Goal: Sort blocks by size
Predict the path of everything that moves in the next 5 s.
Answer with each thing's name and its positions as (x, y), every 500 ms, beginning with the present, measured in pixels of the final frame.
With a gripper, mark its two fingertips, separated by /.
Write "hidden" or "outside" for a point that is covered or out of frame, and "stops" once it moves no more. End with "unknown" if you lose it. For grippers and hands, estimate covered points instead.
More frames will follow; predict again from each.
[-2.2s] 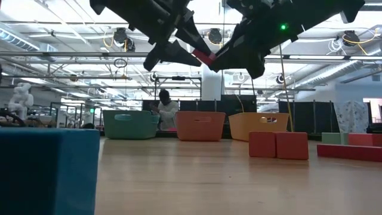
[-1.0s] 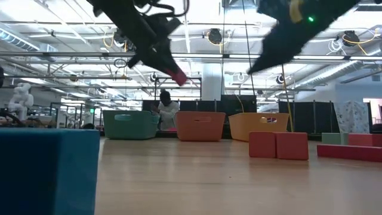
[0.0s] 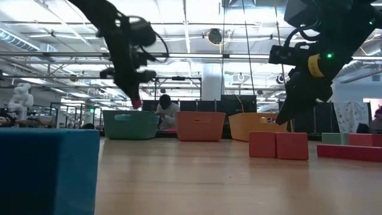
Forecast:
long flat red block: (351, 153) (351, 153) (351, 153) (351, 153) (351, 153) (351, 153) (351, 150) (351, 149) (337, 149) (303, 125) (268, 93)
robot's left gripper: (134, 99)/(137, 100) (138, 121)/(140, 122) (135, 121)/(141, 122) (144, 93)/(149, 94) (163, 74)/(168, 74) (186, 75)/(189, 75) (197, 88)/(200, 89) (200, 88)/(203, 89) (214, 85)/(219, 84) (228, 76)/(229, 81) (232, 64)/(228, 75)
robot's right gripper: (277, 122)/(279, 117) (277, 122)/(279, 117) (274, 121)/(276, 116) (296, 133)/(293, 132) (319, 135)/(316, 137) (355, 133)/(349, 137) (368, 142)/(365, 146) (367, 157)/(363, 158) (361, 159)/(357, 159) (306, 122)/(304, 122) (276, 98)/(274, 100)

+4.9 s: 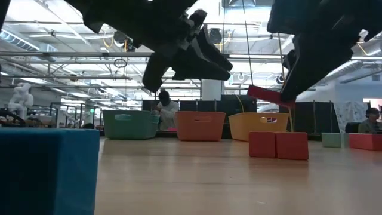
long flat red block: (271, 97) (256, 78) (248, 72) (237, 52) (229, 44) (216, 35) (186, 44) (161, 79) (152, 96) (148, 103) hidden
robot's left gripper: (231, 67)/(228, 76) (234, 58)/(225, 75) (238, 46)/(221, 78) (239, 33)/(231, 50) (236, 37)/(234, 44) (218, 27)/(219, 32) (187, 39)/(189, 41) (162, 77)/(165, 78) (150, 94)/(153, 95) (144, 108)/(148, 108) (141, 116)/(148, 117)
robot's right gripper: (280, 101)/(278, 103) (268, 82)/(264, 88) (259, 75)/(254, 82) (248, 58)/(243, 69) (244, 55)/(237, 69) (262, 69)/(259, 76) (271, 79)/(271, 81) (304, 98)/(305, 94) (301, 96)/(303, 92) (304, 97)/(305, 92) (305, 98)/(305, 93)

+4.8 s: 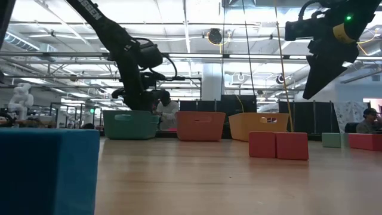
red rectangular block: (367, 142) (367, 142) (367, 142) (367, 142) (362, 142) (351, 141) (340, 141) (328, 140) (271, 121) (243, 103) (233, 88)
small green cube: (332, 140) (332, 140) (332, 140) (332, 140) (332, 140) (326, 140) (319, 139) (312, 139) (252, 140) stops
robot's left gripper: (142, 117)/(146, 118) (148, 110)/(156, 111) (171, 84)/(179, 83) (182, 74)/(189, 72) (181, 76)/(188, 73) (181, 76)/(188, 73) (180, 76)/(188, 73) (181, 75)/(188, 73) (191, 71)/(194, 69) (205, 76)/(208, 73) (216, 81)/(223, 80)
robot's right gripper: (305, 98)/(306, 93) (315, 102)/(319, 96) (360, 128)/(368, 119) (360, 134)/(378, 127) (360, 144)/outside (351, 143)/(374, 139) (346, 142)/(361, 139) (321, 143)/(329, 141) (269, 127)/(271, 126) (246, 105)/(246, 104) (242, 100)/(241, 99)

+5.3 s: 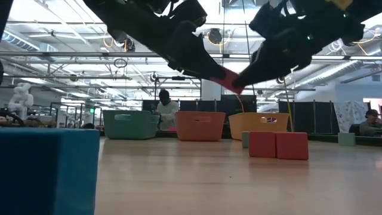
red rectangular block: (228, 79) (225, 76) (223, 73) (198, 78) (177, 83) (176, 82) (187, 89) (194, 89) (194, 87) (185, 96) (184, 99)
robot's left gripper: (219, 79)/(224, 77) (224, 75)/(226, 72) (223, 74)/(224, 73) (195, 82)/(199, 83) (173, 79)/(178, 79) (172, 81)/(177, 81) (187, 90)/(192, 89) (195, 80)/(201, 77) (189, 90)/(196, 87) (182, 96)/(188, 94) (180, 96)/(186, 94)
robot's right gripper: (233, 85)/(231, 85) (230, 80)/(229, 81) (229, 77)/(227, 78) (252, 107)/(256, 105) (264, 116)/(267, 112) (271, 119)/(273, 113) (272, 121)/(274, 114) (271, 121)/(273, 115) (265, 122)/(267, 119) (284, 132)/(285, 127) (290, 134)/(292, 129)

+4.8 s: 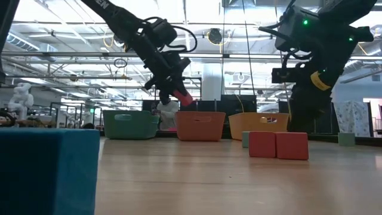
red rectangular block: (183, 96) (187, 103) hidden hidden hidden hidden hidden hidden hidden hidden hidden
red rectangular block: (263, 145) (263, 145) (263, 145) (263, 145) (263, 145) (263, 145) (263, 145) (261, 144) (236, 140) (218, 122) (207, 104)
red rectangular block: (292, 146) (292, 146) (292, 146) (292, 146) (292, 146) (292, 146) (292, 146) (319, 148) stops
robot's left gripper: (180, 97)/(185, 95) (184, 104)/(189, 101) (189, 113)/(194, 111) (187, 114)/(196, 111) (192, 87)/(198, 84) (187, 73)/(192, 69) (174, 79)/(183, 74) (175, 74)/(184, 67) (175, 85)/(187, 82) (177, 104)/(197, 93) (182, 109)/(209, 93)
robot's right gripper: (290, 134)/(292, 129) (289, 133)/(291, 128) (287, 131)/(288, 125) (287, 131)/(288, 125) (271, 119)/(265, 118) (281, 106)/(256, 100) (270, 128)/(241, 119) (274, 150)/(248, 145) (247, 145)/(235, 140) (223, 125)/(218, 117) (216, 110)/(213, 101)

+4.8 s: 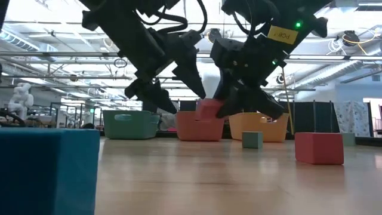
red rectangular block: (209, 110) (204, 95) (204, 83) (213, 69) (213, 70) (215, 69) (207, 68) (192, 79) (187, 86) (190, 96) (190, 106)
robot's left gripper: (177, 112)/(204, 97) (198, 102)/(222, 79) (204, 99)/(219, 80) (211, 83)/(218, 70) (211, 82)/(219, 69) (211, 82)/(218, 71) (205, 80)/(211, 71) (186, 92)/(192, 87) (183, 94)/(189, 90) (189, 102)/(195, 99) (184, 114)/(190, 113)
robot's right gripper: (218, 114)/(215, 106) (210, 99)/(208, 91) (211, 89)/(208, 80) (219, 77)/(216, 68) (220, 78)/(217, 69) (223, 82)/(217, 69) (249, 85)/(247, 75) (264, 90)/(262, 81) (265, 107)/(266, 98) (271, 117)/(272, 108) (277, 122)/(275, 113)

